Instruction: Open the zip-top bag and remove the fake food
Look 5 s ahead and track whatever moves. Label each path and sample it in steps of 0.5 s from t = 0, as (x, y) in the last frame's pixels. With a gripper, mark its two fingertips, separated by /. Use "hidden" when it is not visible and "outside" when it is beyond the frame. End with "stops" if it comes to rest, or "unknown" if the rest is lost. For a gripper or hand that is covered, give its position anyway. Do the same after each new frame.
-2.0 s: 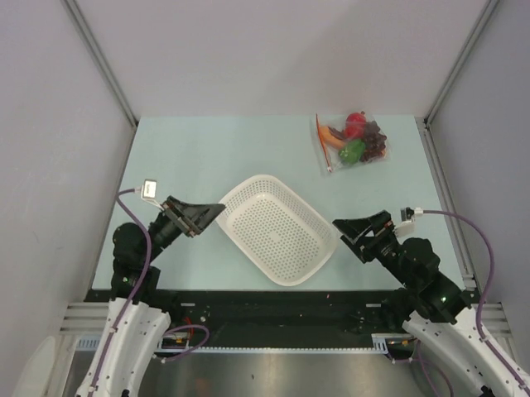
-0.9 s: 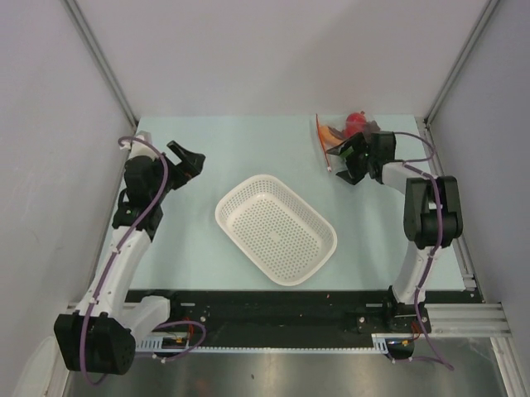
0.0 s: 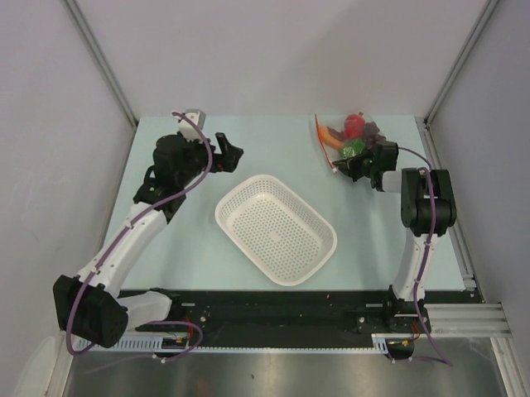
clear zip-top bag with orange zipper: (351, 141) (346, 152) (344, 157) (345, 160) (346, 162) stops
green bell pepper: (352, 150) (353, 160) (351, 165) (351, 168) (352, 170) stops
small red tomato: (352, 131) (344, 143) (341, 148) (340, 152) (340, 153) stops
robot's left gripper: (215, 147)/(240, 149) (290, 161)/(307, 163) (317, 182)/(332, 176) (324, 181)/(334, 175) (334, 179)/(334, 179) (339, 179)/(339, 179) (334, 176)/(336, 175) (329, 186)/(334, 181) (333, 199)/(340, 193) (336, 194)/(343, 189) (338, 188)/(338, 188)
robot's right gripper: (335, 163)/(335, 163) (336, 177)/(336, 177) (336, 184)/(336, 184) (336, 186)/(336, 186) (337, 186)/(338, 189) (337, 191)/(338, 197) (341, 191)/(341, 191) stops

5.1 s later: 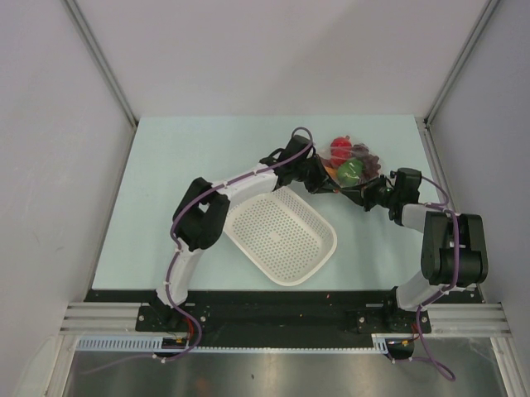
robot's left gripper: (338, 188)/(338, 188) (337, 189)/(337, 189) (335, 189)/(335, 189) (334, 191)/(334, 191) (333, 191)/(333, 191) (331, 193)/(333, 191) (326, 194)/(332, 187) (326, 195)/(328, 192) (326, 196)/(332, 189) (330, 194)/(333, 190) (327, 199)/(334, 192)

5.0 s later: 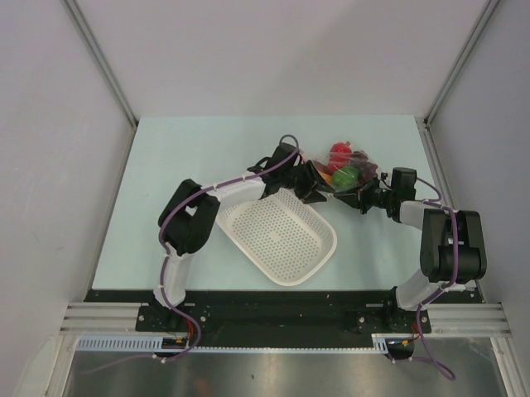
clear zip-top bag with orange zipper: (341, 168) (341, 168) (340, 168) (342, 172) (342, 174) (341, 170) (341, 175) (343, 179) (347, 187) stops
green bell pepper: (345, 176) (345, 176) (345, 177) (345, 181) (347, 182) (348, 176) (350, 182) (353, 185) (356, 192) stops
robot's left gripper: (327, 199)/(334, 192) (331, 194)/(331, 194) (331, 194)/(331, 194) (331, 195)/(331, 195) (322, 187)/(322, 187) (301, 149)/(301, 149) (302, 149)/(302, 149) (304, 149)/(304, 149) (312, 156)/(312, 156) stops
robot's right gripper: (335, 195)/(335, 195) (335, 194)/(335, 194) (330, 191)/(330, 194) (333, 198)/(333, 198) (337, 200)/(337, 200) (342, 192)/(342, 192) (345, 207)/(345, 207) (348, 207)/(348, 207) (328, 177)/(346, 182) (324, 187)/(341, 184) (336, 189)/(345, 187)

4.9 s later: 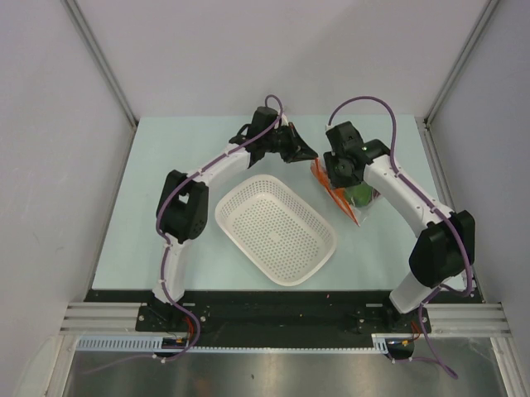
clear zip-top bag with orange zipper: (348, 189) (348, 189) (345, 190) (344, 187) (343, 183) (342, 181) stops
green bell pepper: (359, 194) (359, 194) (356, 195) (350, 192) (347, 189) (346, 186) (343, 184) (347, 183) (352, 183) (348, 183) (345, 185)
small red tomato: hidden hidden hidden hidden (338, 175) (339, 171) (340, 168) (342, 167) (344, 170) (346, 168) (348, 166)
robot's left gripper: (316, 156)/(316, 156) (316, 156)/(316, 156) (312, 154)/(317, 150) (300, 160)/(302, 159) (328, 187)/(329, 187) (328, 188)/(335, 183) (328, 189)/(341, 178) (335, 189)/(344, 180) (340, 184)/(340, 184) (333, 187)/(344, 178) (332, 186)/(347, 174)
robot's right gripper: (335, 187)/(345, 185) (334, 194)/(344, 192) (336, 192)/(336, 192) (334, 167)/(334, 167) (332, 170)/(332, 170) (324, 163)/(324, 163) (323, 160)/(323, 160) (322, 160)/(322, 160) (331, 166)/(331, 166) (328, 161)/(328, 161) (319, 157)/(319, 157)

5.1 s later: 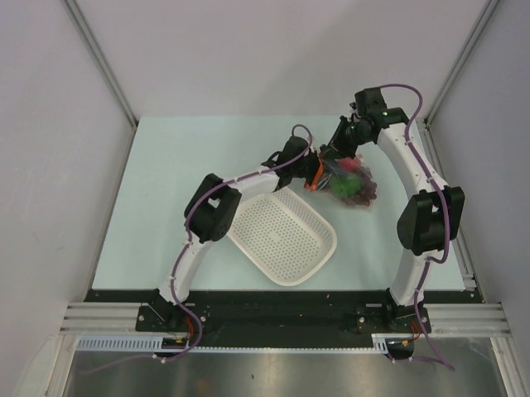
clear zip-top bag with orange zipper: (343, 179) (348, 182) (348, 185) (349, 185) (349, 184) (349, 186) (349, 187) (347, 189) (347, 189) (349, 189) (350, 193)
green bell pepper: (345, 185) (350, 187) (341, 178) (309, 193) (291, 226) (291, 244) (292, 240) stops
small red tomato: (349, 165) (352, 170) (354, 176) (352, 178) (351, 179) (350, 180) (349, 182) (347, 182) (349, 182) (350, 186) (351, 192)
robot's left gripper: (333, 187)/(347, 175) (342, 186)/(349, 179) (332, 175)/(341, 170) (307, 172)/(318, 170) (279, 225)/(291, 226) (278, 236)/(296, 238) (313, 200)/(319, 201) (330, 188)/(334, 188) (331, 182)/(347, 178) (337, 184)/(352, 180) (340, 189)/(353, 185)
robot's right gripper: (320, 157)/(320, 157) (326, 164)/(326, 164) (339, 166)/(339, 166) (345, 168)/(345, 168) (344, 169)/(344, 169) (339, 172)/(339, 172) (335, 172)/(335, 172) (330, 169)/(330, 169) (328, 166)/(328, 166) (326, 169)/(326, 169) (325, 171)/(325, 171)

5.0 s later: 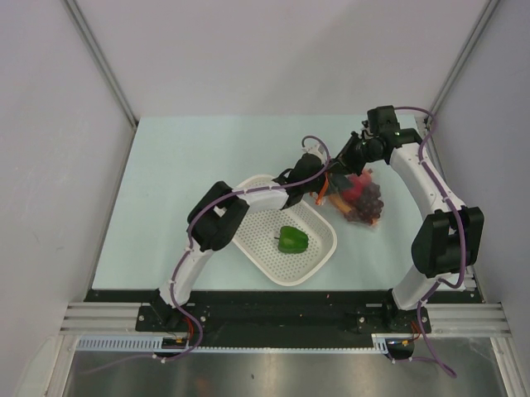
clear zip-top bag with orange zipper: (350, 193) (350, 193) (352, 194) (353, 194) (352, 194) (350, 197) (347, 194) (343, 187) (341, 183) (340, 184) (336, 185)
green bell pepper: (292, 240) (292, 240) (292, 240) (296, 242) (306, 246) stops
small red tomato: (351, 192) (348, 187) (332, 191) (303, 204) (278, 218) (276, 206) (274, 202) stops
robot's left gripper: (341, 189)/(352, 185) (344, 187)/(348, 186) (333, 179)/(338, 179) (285, 208)/(291, 209) (260, 220)/(275, 219) (295, 196)/(302, 196) (332, 192)/(335, 191) (338, 193)/(343, 191) (331, 184)/(334, 183) (337, 183)/(341, 181) (335, 199)/(343, 196)
robot's right gripper: (325, 171)/(325, 171) (335, 173)/(335, 173) (349, 175)/(349, 175) (351, 172)/(351, 172) (344, 173)/(344, 173) (334, 176)/(334, 176) (327, 169)/(327, 169) (324, 155)/(324, 155) (328, 153)/(328, 153) (326, 154)/(326, 154) (323, 147)/(323, 147)

